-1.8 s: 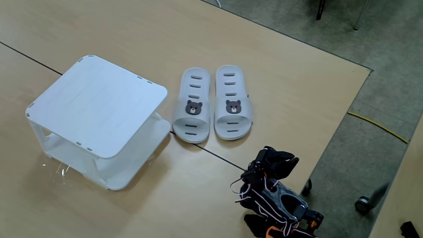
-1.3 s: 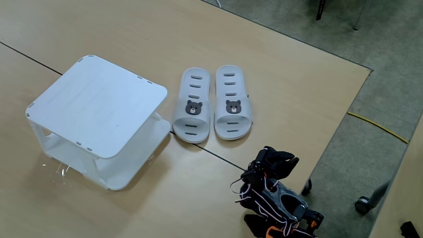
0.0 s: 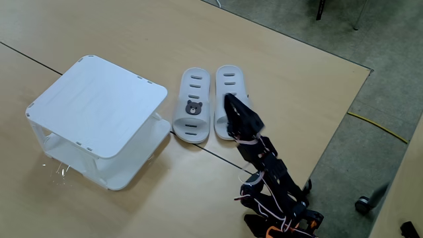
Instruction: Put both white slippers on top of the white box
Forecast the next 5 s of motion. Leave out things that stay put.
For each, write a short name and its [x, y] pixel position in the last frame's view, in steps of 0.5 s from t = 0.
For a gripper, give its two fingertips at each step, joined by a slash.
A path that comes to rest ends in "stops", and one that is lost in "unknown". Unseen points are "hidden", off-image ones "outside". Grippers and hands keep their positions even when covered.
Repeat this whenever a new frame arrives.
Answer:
white slipper with bear face: [193, 106] [193, 106] [193, 106] [193, 106] [193, 106] [193, 106] [193, 105] [193, 102] [192, 99] [194, 90] [179, 68]
black robot gripper: [229, 93]/[225, 97] [206, 109]/[205, 113] [193, 120]/[193, 126] [193, 125]/[193, 133] [193, 129]/[192, 139] [194, 127]/[192, 139] [191, 114]/[187, 129] [196, 95]/[194, 114] [192, 89]/[191, 109] [195, 80]/[195, 95] [183, 57]/[183, 67]

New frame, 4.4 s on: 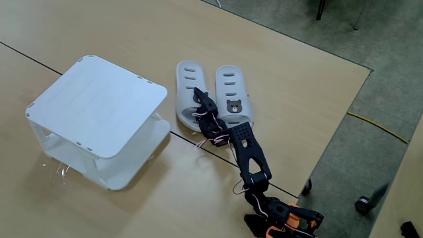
white slipper with bear face: [194, 97] [187, 69] [150, 69] [122, 90] [94, 110] [80, 119] [84, 115] stops
black robot gripper: [194, 87]/[195, 104] [189, 58]/[189, 67] [156, 58]/[158, 71] [128, 78]/[131, 90] [99, 98]/[105, 109] [84, 107]/[91, 121] [88, 101]/[97, 123] [90, 102]/[100, 126] [108, 101]/[111, 123] [169, 86]/[167, 104] [224, 105]/[219, 121]

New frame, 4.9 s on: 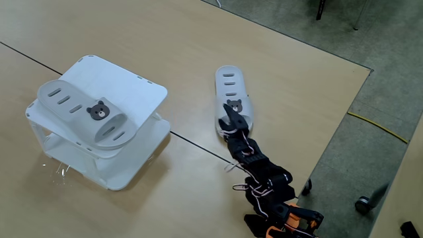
white slipper with bear face: [233, 102] [233, 102] [233, 102] [233, 102] [232, 101] [231, 97] [228, 88] [226, 66] [214, 48] [162, 61] [131, 70]
black robot gripper: [223, 104]/[219, 120] [227, 110]/[221, 125] [227, 106]/[222, 121] [228, 102]/[224, 118] [232, 92]/[228, 110] [236, 86]/[230, 103] [235, 77]/[231, 89] [233, 52]/[230, 62] [221, 35]/[220, 48] [172, 47]/[173, 59] [140, 55]/[143, 66]

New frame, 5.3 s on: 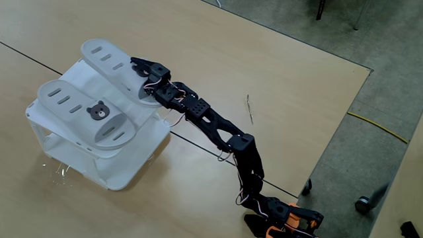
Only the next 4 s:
white slipper with bear face: [124, 73] [111, 81] [113, 86] stops
black robot gripper: [131, 58]/[134, 69] [117, 66]/[121, 77] [116, 71]/[120, 82] [114, 70]/[120, 90] [128, 74]/[130, 94] [163, 85]/[162, 96] [225, 107]/[221, 108] [283, 143]/[279, 141] [298, 157]/[294, 154]

